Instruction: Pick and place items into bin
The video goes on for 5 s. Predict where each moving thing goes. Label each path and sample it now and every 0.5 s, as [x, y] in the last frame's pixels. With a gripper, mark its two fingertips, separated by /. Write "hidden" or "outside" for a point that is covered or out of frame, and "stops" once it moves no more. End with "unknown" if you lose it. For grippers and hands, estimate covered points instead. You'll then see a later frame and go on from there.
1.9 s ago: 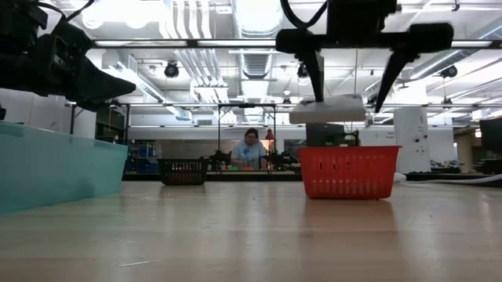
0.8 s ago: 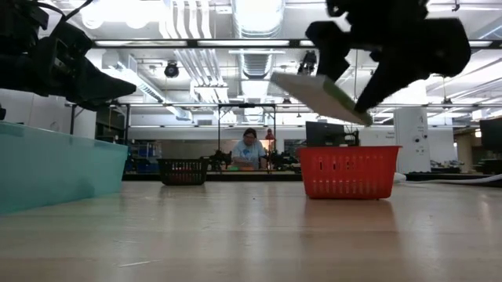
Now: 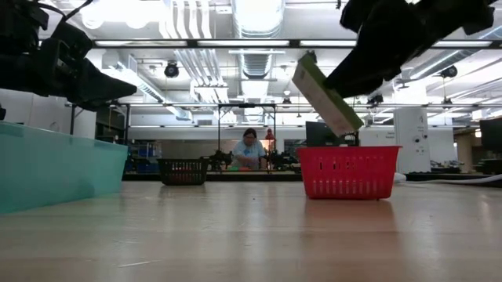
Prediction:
flat white and green box: [327, 96] [335, 115] [330, 129] [326, 142] [325, 145] [325, 145] [324, 145] [319, 144] [316, 141] [330, 135] [344, 130]
robot's right gripper: [323, 87]/[319, 99] [334, 112]/[328, 120] [335, 136]/[327, 128] [341, 133]/[324, 113] [334, 128]/[318, 110] [338, 157]/[317, 127] [337, 155]/[318, 125] [332, 147]/[323, 132] [328, 138]/[327, 137] [337, 113]/[336, 113] [363, 69]/[362, 68]

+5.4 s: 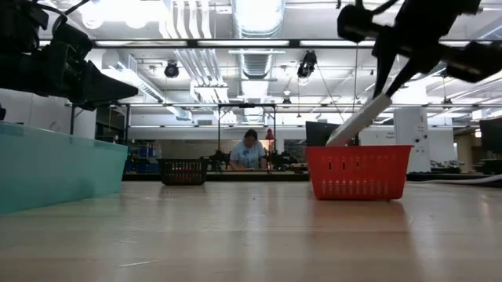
robot's left gripper: [132, 95]/[132, 95] [132, 96]/[132, 96] [132, 96]/[132, 95] [132, 95]/[132, 95] [132, 95]/[132, 95] [132, 93]/[132, 93] [133, 88]/[133, 88] [133, 88]/[133, 88] [133, 87]/[133, 87] [123, 78]/[123, 78] [117, 76]/[117, 76]
robot's right gripper: [378, 102]/[378, 102] [363, 111]/[362, 110] [366, 113]/[359, 110] [355, 104]/[335, 94] [331, 56]/[323, 58] [365, 39]/[365, 40] [400, 38]/[400, 38] [407, 42]/[407, 42] [392, 67]/[392, 67] [390, 72]/[390, 72] [394, 64]/[394, 64]

